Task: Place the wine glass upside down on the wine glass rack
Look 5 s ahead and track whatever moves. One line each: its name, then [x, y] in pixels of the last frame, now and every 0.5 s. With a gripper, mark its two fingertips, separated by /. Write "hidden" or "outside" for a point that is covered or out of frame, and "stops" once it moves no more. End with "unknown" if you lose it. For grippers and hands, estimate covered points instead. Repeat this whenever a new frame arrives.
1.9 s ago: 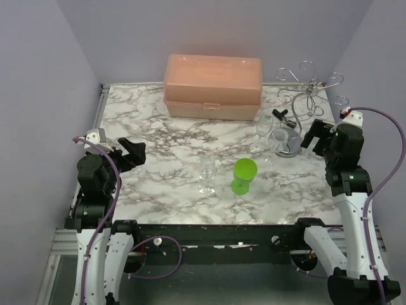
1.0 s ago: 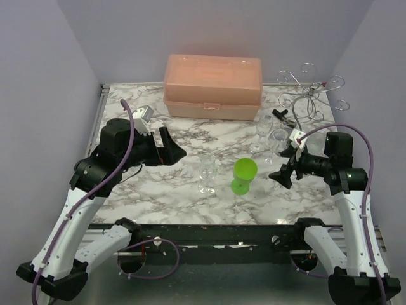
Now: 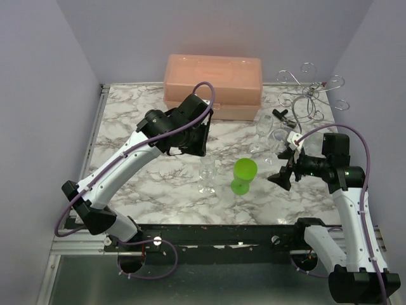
clear champagne flute: [207, 173] [207, 173] [197, 166] [189, 146] [185, 145] [183, 144] [184, 141] [199, 129] [224, 107] [261, 121] [292, 142]
robot's left gripper: [201, 152]/[205, 153] [204, 156]/[204, 156] [189, 151]/[189, 151] [172, 136]/[172, 136] [163, 135]/[163, 135] [161, 137]/[161, 137] [157, 139]/[157, 139] [131, 136]/[148, 140] [134, 138]/[154, 139] [151, 131]/[173, 133] [160, 128]/[181, 132]
robot's right gripper: [268, 177]/[278, 157] [268, 176]/[278, 155] [265, 173]/[274, 153] [240, 157]/[243, 142] [210, 141]/[223, 137] [207, 141]/[214, 142] [209, 140]/[210, 140] [234, 108]/[234, 108] [261, 74]/[262, 73] [303, 85]/[303, 85] [339, 108]/[339, 107]

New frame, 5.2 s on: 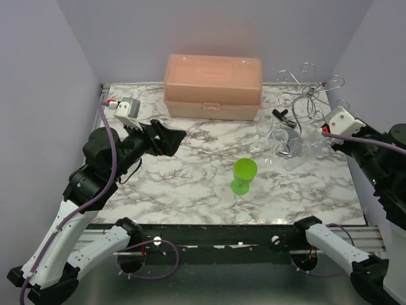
clear champagne flute: [305, 151] [301, 149] [267, 125] [256, 73] [282, 66] [292, 72] [298, 76] [300, 80] [301, 81] [288, 89] [282, 94]
robot's left gripper: [165, 127]/[185, 131] [166, 127]/[186, 134] [162, 126]/[183, 134] [157, 128]/[177, 134] [157, 129]/[177, 134] [155, 130]/[176, 136] [154, 130]/[175, 136] [154, 130]/[175, 135] [156, 129]/[177, 134] stops
robot's right gripper: [349, 120]/[349, 119] [343, 120]/[343, 120] [297, 84]/[297, 84] [282, 39]/[283, 38] [315, 31]/[316, 30] [321, 45]/[321, 44] [319, 52]/[319, 52] [322, 56]/[322, 56] [321, 56]/[322, 55] [311, 56]/[311, 56] [304, 61]/[304, 61]

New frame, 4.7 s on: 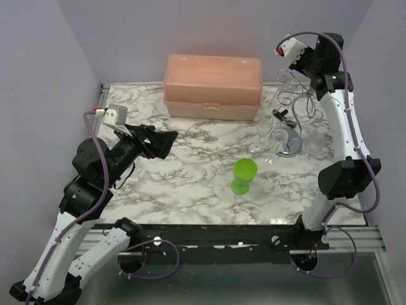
clear champagne flute: [282, 92] [282, 95] [283, 96] [283, 97] [284, 97] [286, 95] [292, 89] [293, 88] [295, 86] [296, 85] [297, 84]
robot's left gripper: [156, 126]/[177, 131] [157, 127]/[178, 131] [157, 127]/[177, 132] [157, 127]/[177, 131] [157, 127]/[177, 131] [158, 126]/[178, 130] [158, 126]/[178, 130] [157, 126]/[178, 130] [158, 126]/[178, 130] [161, 125]/[182, 127] [193, 119]/[208, 113]
robot's right gripper: [307, 59]/[307, 59] [303, 63]/[303, 62] [303, 64]/[304, 63] [302, 64]/[303, 63] [297, 66]/[298, 64] [296, 69]/[297, 66] [292, 75]/[295, 70] [289, 74]/[294, 66] [285, 73]/[291, 64] [282, 69]/[289, 59] [274, 84]/[282, 76]

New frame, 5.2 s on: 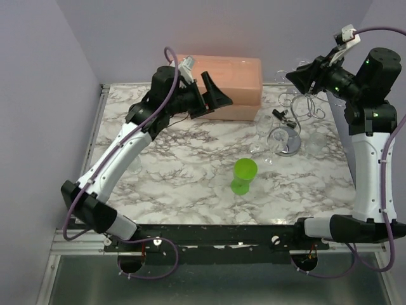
clear wine glass with label: [262, 133] [262, 133] [262, 133] [262, 133] [262, 133] [259, 134] [253, 134] [229, 126] [203, 123] [187, 123] [188, 119]
robot's left gripper: [214, 109]/[230, 101] [244, 114]/[261, 108] [252, 120]/[265, 117] [255, 121]/[264, 119] [255, 120]/[261, 119] [253, 119]/[257, 119] [244, 121]/[244, 121] [226, 115]/[226, 115] [186, 115]/[186, 115] [165, 119]/[166, 119] [166, 117]/[166, 117]
robot's right gripper: [286, 74]/[296, 69] [308, 72]/[318, 71] [311, 75]/[321, 75] [311, 76]/[321, 76] [310, 78]/[319, 77] [310, 78]/[318, 77] [309, 78]/[318, 77] [298, 89]/[305, 86] [248, 114]/[253, 105] [219, 120]/[230, 114] [215, 118]/[221, 118]

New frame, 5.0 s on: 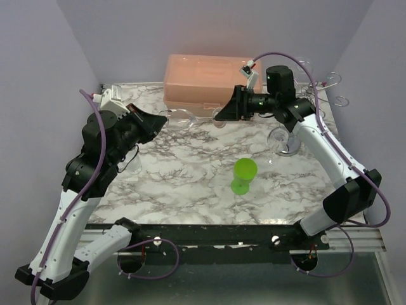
clear wine glass with label: [188, 119] [190, 113] [238, 71] [302, 25] [334, 33] [321, 64] [313, 80] [311, 88] [314, 91] [317, 94] [323, 94]
robot's left gripper: [166, 117]/[166, 117] [160, 121]/[167, 116] [143, 125]/[159, 120] [148, 128]/[166, 123] [148, 127]/[166, 123] [149, 128]/[166, 125] [150, 130]/[166, 126] [151, 132]/[166, 128] stops
robot's right gripper: [215, 118]/[221, 118] [221, 109]/[221, 109] [271, 53]/[272, 53] [351, 19]/[352, 19] [373, 19]/[374, 18] [348, 39]/[349, 38] [339, 52]/[339, 51] [335, 54]/[335, 54] [332, 61]/[333, 60] [334, 65]/[334, 65] [340, 70]/[340, 70]

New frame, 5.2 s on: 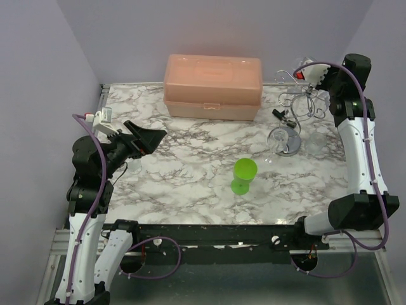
robot's left gripper: [150, 134]/[165, 130] [150, 135]/[165, 131] [150, 136]/[165, 131] [151, 136]/[165, 132] [151, 136]/[165, 132] [150, 136]/[165, 131] [152, 136]/[166, 132] [157, 137]/[170, 131] [144, 142]/[162, 135] [131, 146]/[153, 140] [134, 149]/[155, 142]
robot's right gripper: [344, 71]/[344, 70] [343, 65]/[343, 64] [333, 69]/[334, 68] [328, 76]/[330, 74] [326, 77]/[329, 73] [325, 77]/[328, 73] [326, 70]/[331, 64] [313, 79]/[321, 73] [275, 110]/[281, 101] [269, 126]/[272, 114] [270, 129]/[275, 115]

